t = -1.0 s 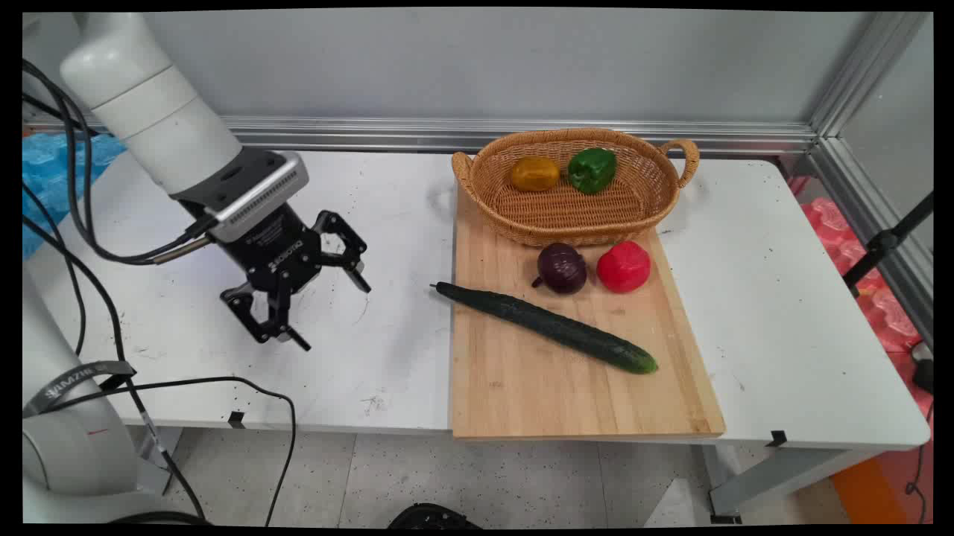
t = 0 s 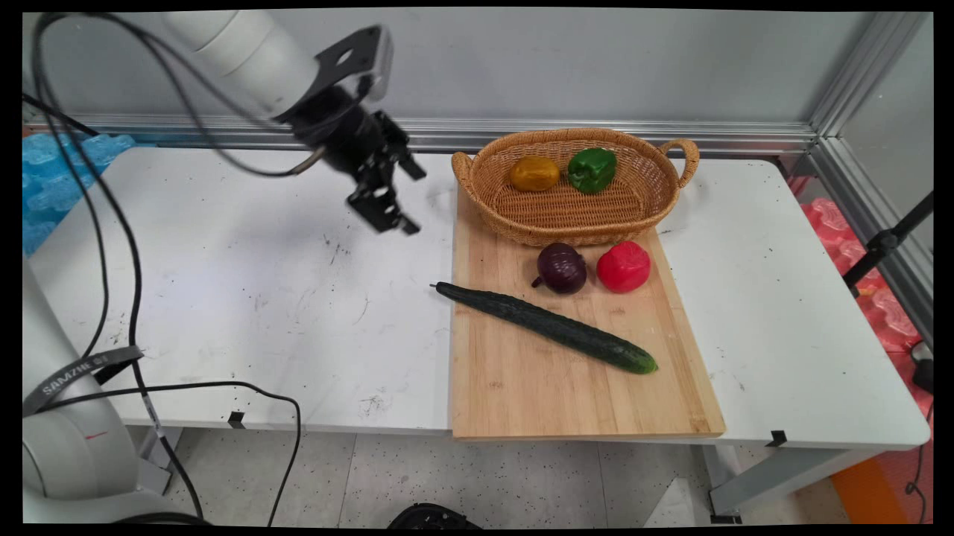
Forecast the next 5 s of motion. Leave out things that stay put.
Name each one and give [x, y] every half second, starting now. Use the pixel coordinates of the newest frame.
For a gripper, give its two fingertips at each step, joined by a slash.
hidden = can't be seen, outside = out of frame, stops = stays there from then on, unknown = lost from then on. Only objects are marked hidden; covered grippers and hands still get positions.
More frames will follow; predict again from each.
yellow potato: [534, 174] [534, 174] [534, 174] [534, 174] [534, 174] [534, 174] [538, 170] [548, 149] [559, 152] [561, 186] [552, 256]
robot gripper: [416, 231]/[422, 177] [466, 180]/[454, 133] [504, 162]/[486, 122] [524, 171]/[508, 132] [538, 183]/[524, 145] [545, 190]/[533, 156] [548, 184]/[539, 156] [560, 163]/[551, 137] [573, 170]/[569, 141] [573, 207]/[577, 169] [558, 281]/[575, 239]

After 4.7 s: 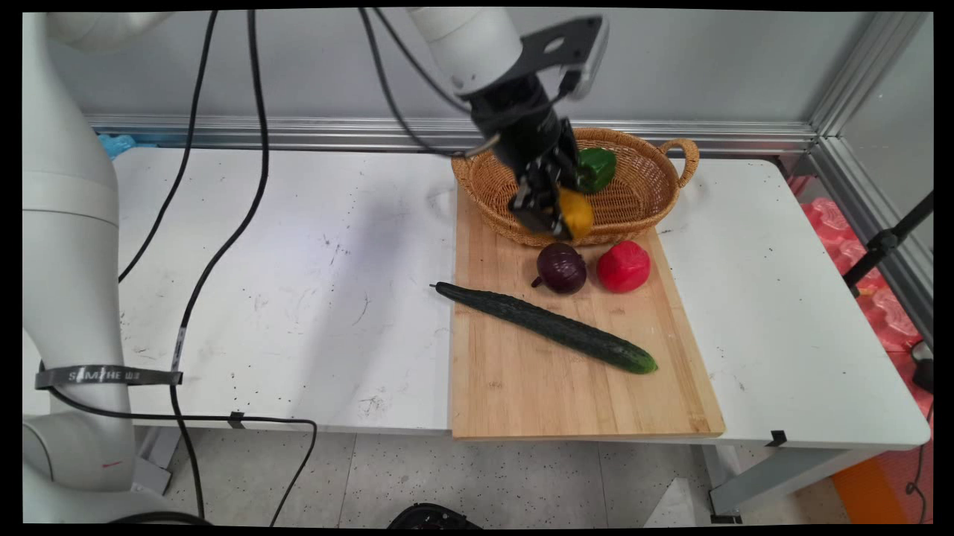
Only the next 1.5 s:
yellow potato: [556, 214] [549, 292] [555, 340] [562, 383]
robot gripper: [565, 237]/[574, 197] [552, 319]/[575, 276] [557, 368]/[581, 326] [562, 411]/[586, 371]

